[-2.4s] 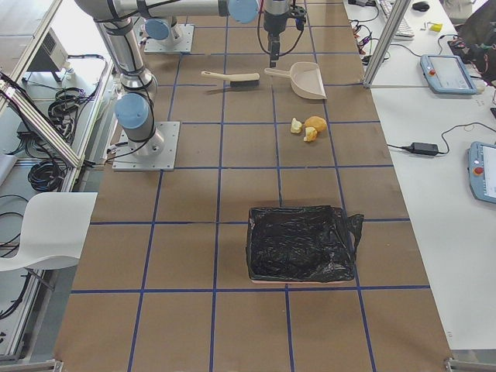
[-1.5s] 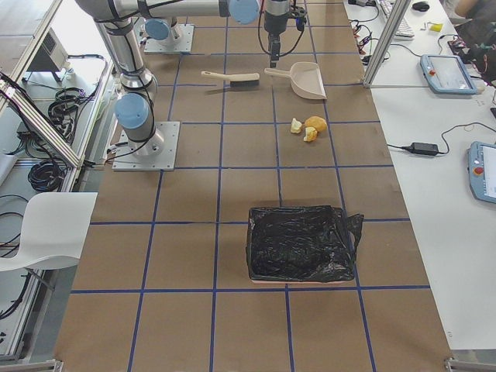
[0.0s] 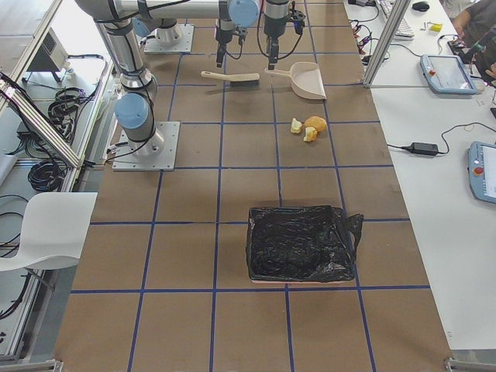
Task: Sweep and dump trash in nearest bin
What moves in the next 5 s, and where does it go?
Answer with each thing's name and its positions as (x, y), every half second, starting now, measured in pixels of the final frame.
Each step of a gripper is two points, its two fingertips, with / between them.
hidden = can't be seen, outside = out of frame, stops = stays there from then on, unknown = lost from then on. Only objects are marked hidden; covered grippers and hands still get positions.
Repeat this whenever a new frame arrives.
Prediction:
cream hand brush: (234, 78) (234, 78) (234, 78) (234, 80) (233, 80) (236, 67) (238, 53) hidden hidden hidden hidden
robot's left gripper: (222, 54)/(220, 67) (216, 66)/(213, 79) (215, 71)/(212, 82) (215, 73)/(212, 83) (214, 76)/(212, 81) (214, 75)/(213, 79) (214, 58)/(213, 61) (228, 30)/(228, 33) outside outside outside
robot's right gripper: (270, 55)/(271, 70) (268, 57)/(269, 72) (266, 58)/(267, 73) (266, 59)/(267, 74) (266, 59)/(267, 74) (266, 60)/(267, 74) (266, 60)/(267, 75) (266, 61)/(267, 76) (274, 61)/(276, 76) (276, 55)/(278, 68) (281, 61)/(282, 74)

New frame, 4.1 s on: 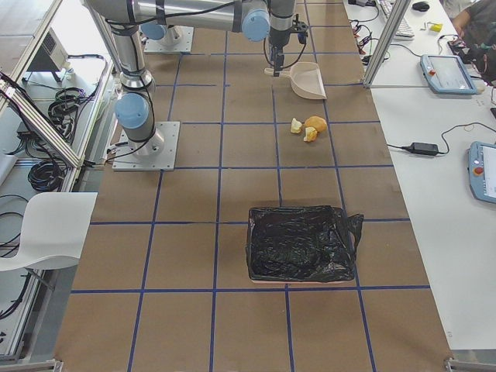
beige dustpan: (305, 80) (305, 80) (305, 80) (305, 80) (305, 80) (305, 80) (306, 79) (311, 77) (317, 80) (320, 94) (319, 115)
robot's left gripper: outside outside outside outside outside outside outside outside outside outside (243, 0)/(243, 3)
robot's right gripper: (275, 61)/(277, 75) (276, 55)/(279, 68) (281, 62)/(282, 75) (277, 63)/(278, 76) (272, 67)/(273, 79) (271, 70)/(272, 79) (273, 73)/(273, 78) (277, 71)/(277, 76) (283, 73)/(284, 78) (287, 88)/(290, 94) (291, 117)/(296, 123)

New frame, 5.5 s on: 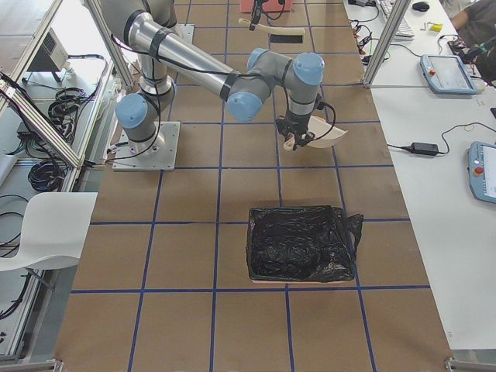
cream hand brush: (277, 32) (281, 58) (285, 84) (287, 98) hidden hidden hidden hidden hidden hidden (288, 133)
beige dustpan: (318, 133) (308, 142) (298, 151) (295, 155) (298, 154) (301, 154) stops
robot's left gripper: (251, 28)/(251, 31) (254, 63)/(254, 67) (261, 89)/(262, 93) (266, 105)/(268, 108) (266, 111)/(269, 115) (261, 118)/(264, 122) (261, 121)/(263, 125) (264, 126)/(266, 129) (265, 127)/(267, 131) (258, 132)/(258, 136) (254, 129)/(253, 133)
robot's right gripper: (287, 144)/(295, 149) (290, 172)/(299, 174) (292, 179)/(301, 180) (298, 179)/(307, 179) stops

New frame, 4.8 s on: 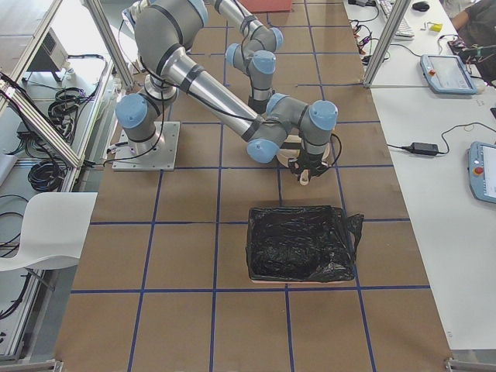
cream hand brush: (281, 139) (296, 126) (310, 112) (324, 98) (322, 107) (318, 117) (310, 126) (297, 133) (278, 107) (258, 86) (243, 78)
beige dustpan: (302, 155) (303, 155) (303, 155) (304, 154) (304, 154) (305, 154) (305, 153) (305, 153) (305, 153) (311, 153) (320, 157)
orange oval bread roll: hidden hidden hidden hidden hidden hidden hidden (321, 150) (321, 150) (324, 151) (330, 154)
robot's left gripper: (254, 134)/(253, 137) (255, 121)/(254, 125) (283, 98)/(283, 101) (299, 97)/(299, 100) (301, 104)/(300, 107) (291, 115)/(290, 118) (273, 132)/(271, 136) (268, 129)/(267, 132) (258, 102)/(258, 105) (227, 79)/(226, 82) (220, 74)/(220, 78)

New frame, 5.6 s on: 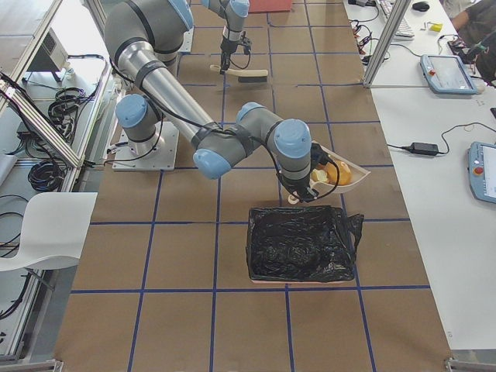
beige dustpan: (334, 174) (320, 200) (307, 226) (297, 248) (299, 250) (302, 252) (305, 254) (310, 251) (316, 246) (322, 239) (330, 211)
orange oval bread roll: (339, 172) (325, 197) (311, 221) (299, 240) (296, 234) (293, 228) (291, 224) (293, 226) stops
pale yellow food chunk: (315, 165) (304, 188) (293, 212) (284, 231) (287, 234) (289, 236) (291, 239) hidden hidden (280, 260) (280, 260)
yellow-orange bread chunk: (319, 176) (304, 202) (290, 227) (279, 248) hidden hidden hidden hidden hidden (269, 246) (269, 246)
robot's left gripper: (221, 72)/(221, 75) (221, 72)/(221, 75) (221, 75)/(221, 78) (221, 76)/(221, 79) (222, 74)/(221, 80) (222, 73)/(221, 81) (225, 67)/(225, 78) (239, 42)/(240, 52) outside/(259, 9) outside/(260, 6) outside/(261, 5)
robot's right gripper: (295, 193)/(303, 199) (279, 226)/(286, 234) (256, 254)/(263, 262) (244, 274)/(253, 281) (244, 283)/(254, 290) (259, 283)/(271, 287) (275, 281)/(288, 283) (287, 280)/(301, 280) (308, 269)/(322, 266) (310, 262)/(324, 260) (307, 225)/(321, 225)

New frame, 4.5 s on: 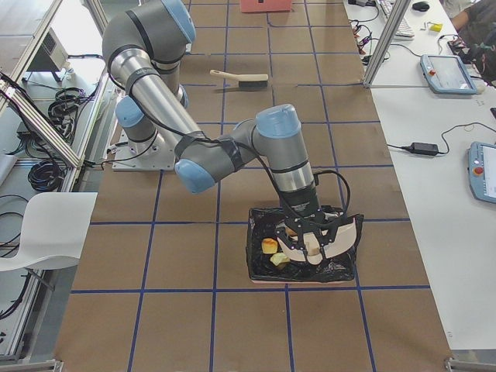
beige dustpan: (322, 240) (330, 213) (339, 181) (348, 146) (355, 113) (343, 97) (332, 86) (325, 81) (317, 76) stops
robot's right gripper: (311, 263)/(325, 261) (307, 227)/(321, 227) (317, 183)/(329, 184) (321, 151)/(331, 152) (323, 123)/(331, 125) (308, 103)/(314, 106) (298, 89)/(302, 93) (287, 77)/(289, 81) (283, 73)/(285, 77) stops

